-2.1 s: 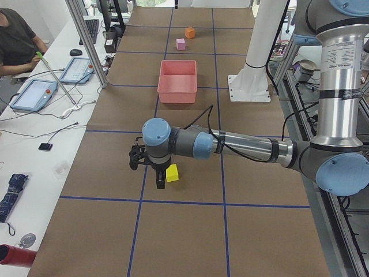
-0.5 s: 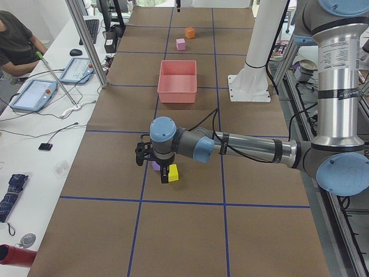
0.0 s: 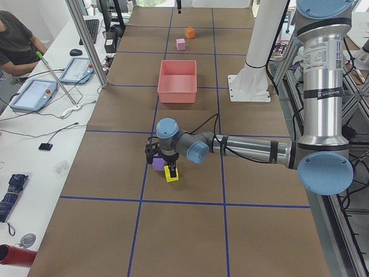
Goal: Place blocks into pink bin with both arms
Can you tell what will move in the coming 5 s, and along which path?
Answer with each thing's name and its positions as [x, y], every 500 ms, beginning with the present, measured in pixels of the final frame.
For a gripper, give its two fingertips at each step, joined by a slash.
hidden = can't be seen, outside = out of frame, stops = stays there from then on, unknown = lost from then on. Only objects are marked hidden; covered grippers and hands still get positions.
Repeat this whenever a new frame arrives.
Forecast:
yellow block: [172, 173] [172, 173] [172, 173] hidden hidden hidden hidden [179, 78] [181, 84] stops
robot's left gripper: [173, 175]/[171, 159] [174, 179]/[172, 163] [173, 181]/[171, 165] [168, 167]/[168, 158] [166, 132]/[164, 123] [165, 97]/[163, 89] [171, 76]/[167, 69] [181, 79]/[178, 72] [183, 85]/[181, 79] [177, 86]/[174, 76] [167, 114]/[166, 103]
robot's right gripper: [180, 13]/[179, 8] [180, 14]/[179, 9] [180, 14]/[179, 10] [181, 21]/[181, 17] [183, 31]/[182, 27] [183, 41]/[182, 36] [180, 43]/[178, 37] [181, 45]/[179, 39] [183, 46]/[181, 41] [180, 44]/[179, 41] [173, 44]/[173, 41]

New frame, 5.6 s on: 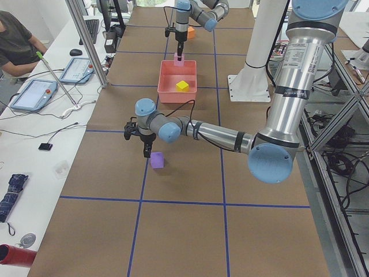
purple block: [157, 160] [157, 160] [157, 159] [157, 159] [156, 141] [155, 116] [162, 98] [169, 81] [171, 76] [170, 80] [169, 84]
pink block: [179, 59] [182, 64] [184, 69] [185, 73] stops
robot's left gripper: [149, 157]/[151, 145] [149, 165]/[150, 152] [150, 163]/[150, 151] [155, 163]/[154, 151] [156, 158]/[156, 150] [155, 117]/[153, 109] [166, 77]/[164, 70] [173, 75]/[171, 69] [172, 78]/[169, 72] [171, 80]/[169, 74] [170, 80]/[167, 71]
robot's right gripper: [179, 61]/[180, 57] [184, 66]/[184, 63] [184, 68]/[184, 63] [183, 68]/[184, 61] [180, 54]/[181, 48] [183, 34]/[183, 29] [189, 29]/[186, 23] [190, 28]/[186, 23] [190, 30]/[185, 24] stops

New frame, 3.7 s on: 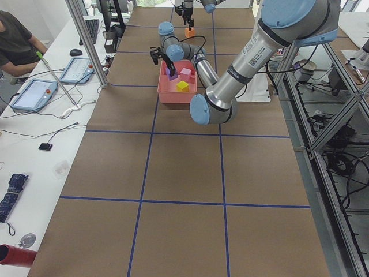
purple block: [172, 73] [171, 77] [170, 82] [168, 86] [168, 86] [168, 86] hidden hidden hidden hidden hidden
orange block: [190, 32] [190, 32] [190, 32] [190, 32] [185, 33] [180, 33] [175, 41] hidden hidden hidden hidden
robot's left gripper: [172, 76]/[169, 70] [172, 79]/[169, 73] [170, 80]/[168, 73] [170, 80]/[167, 70] [170, 78]/[166, 68] [171, 89]/[169, 77] [171, 110]/[171, 97] [171, 114]/[171, 101] [171, 116]/[171, 104] [170, 117]/[170, 104] [167, 129]/[169, 116]
robot's right gripper: [190, 29]/[185, 24] [190, 30]/[185, 24] [192, 30]/[186, 25] [192, 32]/[186, 27] [192, 33]/[188, 29] [185, 33]/[182, 30] [174, 40]/[174, 37] [175, 54]/[177, 51] [174, 61]/[176, 58] [171, 64]/[175, 58] [172, 50]/[175, 45]

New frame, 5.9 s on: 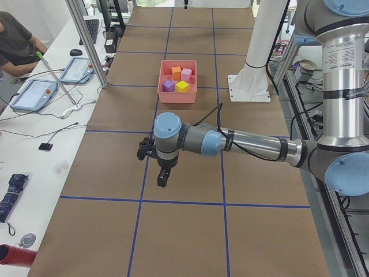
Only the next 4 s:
robot's left gripper: [164, 184]/[171, 166] [166, 199]/[171, 178] [168, 200]/[172, 179] [167, 196]/[168, 175] [168, 198]/[169, 177] [168, 200]/[169, 179] stops

